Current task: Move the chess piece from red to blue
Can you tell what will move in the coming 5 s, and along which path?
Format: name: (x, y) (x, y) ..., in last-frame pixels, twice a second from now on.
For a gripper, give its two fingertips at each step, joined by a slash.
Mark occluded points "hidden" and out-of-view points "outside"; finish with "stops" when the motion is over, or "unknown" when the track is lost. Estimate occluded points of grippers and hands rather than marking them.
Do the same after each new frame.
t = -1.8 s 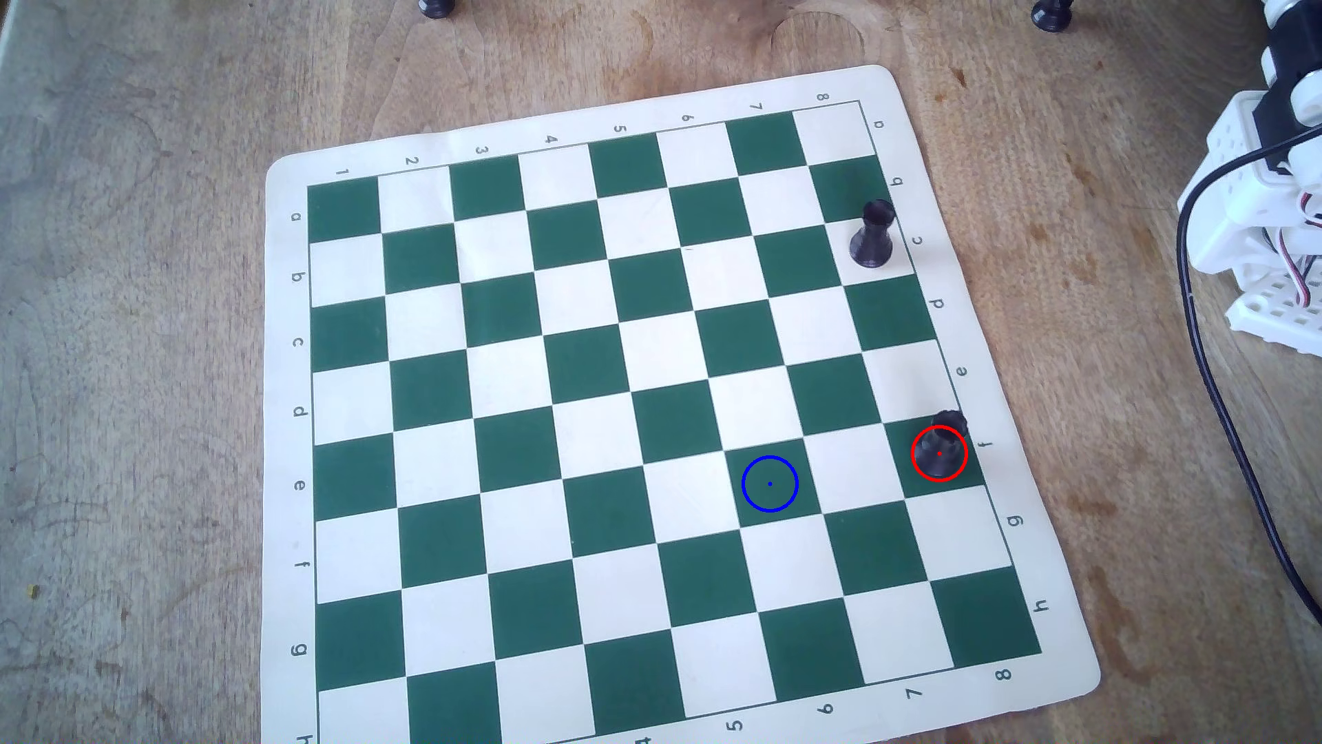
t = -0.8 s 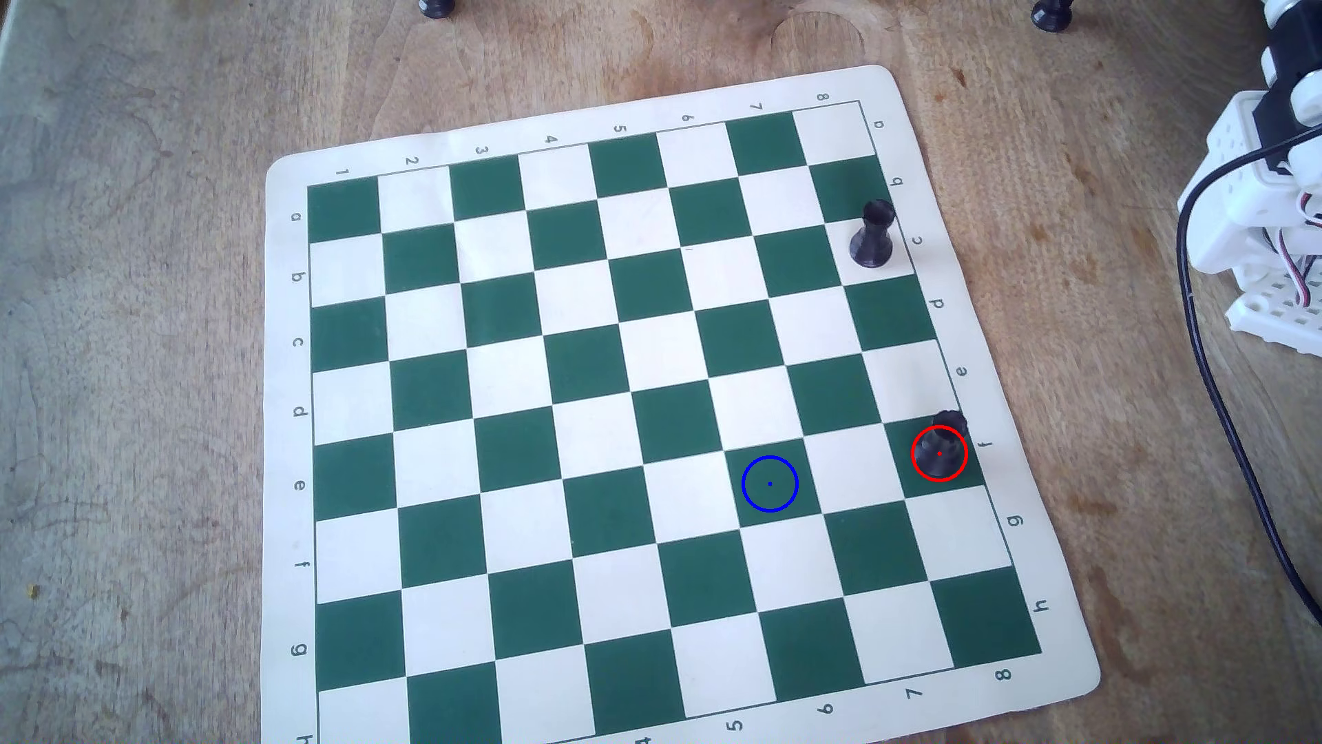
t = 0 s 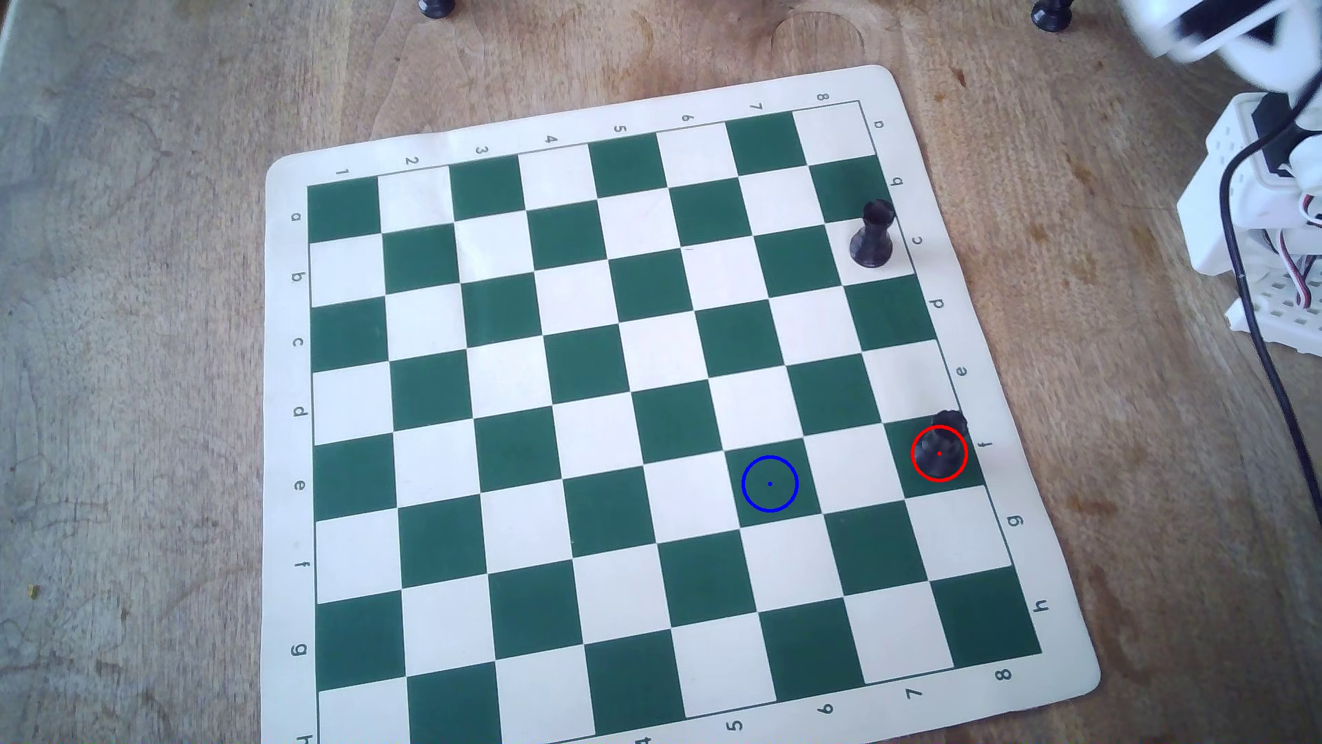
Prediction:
black chess rook: (942, 444) (942, 444) (942, 444) (942, 444) (942, 444) (942, 444) (942, 444) (942, 444) (941, 443) (941, 434) (960, 389)
gripper: outside (980, 67)/(999, 155) (1063, 216)/(1096, 287) (1005, 310)/(1032, 376) (1001, 387)/(1039, 448) (962, 417)/(998, 478) (927, 424)/(961, 484) (920, 431)/(950, 484) (903, 420)/(924, 462) (908, 423)/(916, 437) (938, 401)/(944, 412)

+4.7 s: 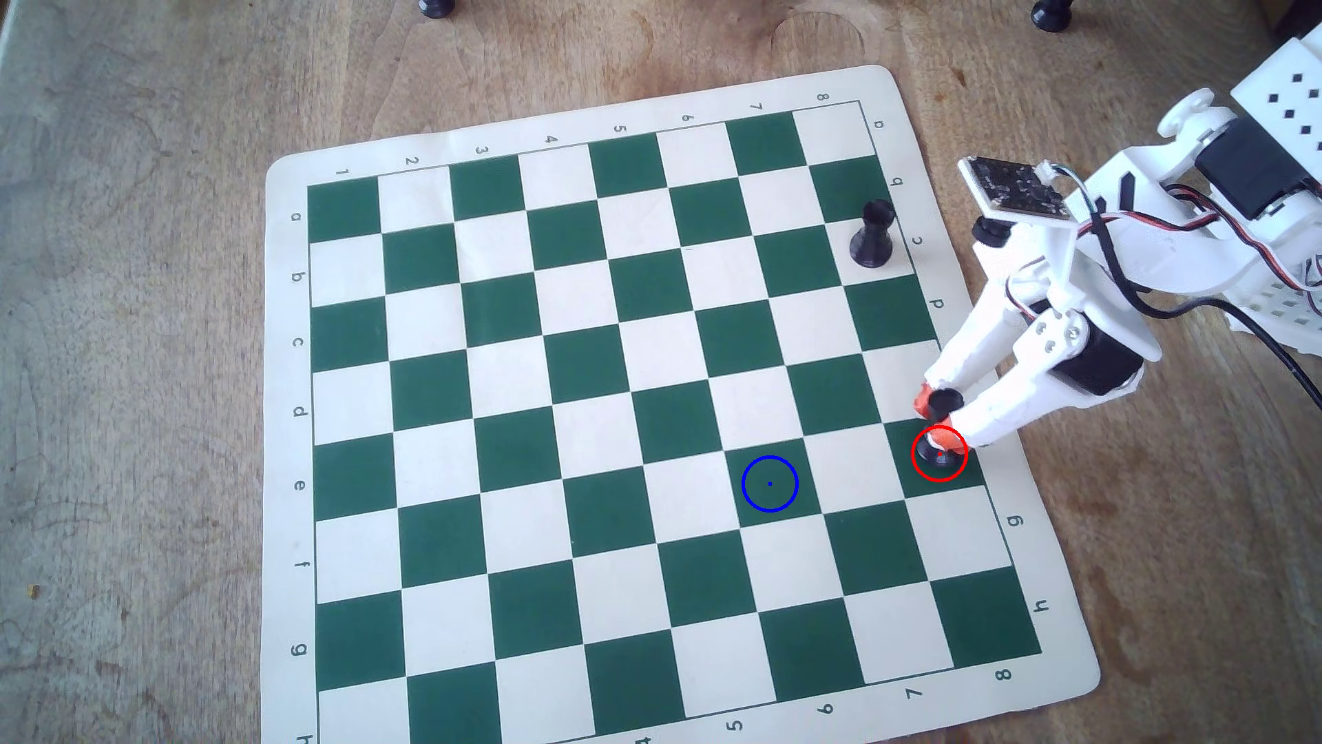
black chess rook: (942, 428) (973, 364) (837, 418) (773, 456) (767, 469) stops
gripper: (916, 431)/(922, 442) (945, 356)/(952, 367) (800, 397)/(804, 410) (749, 464)/(751, 476) (740, 461)/(742, 473) (735, 456)/(740, 487) (788, 442)/(798, 484) (914, 317)/(914, 317) (956, 99)/(956, 99) outside outside

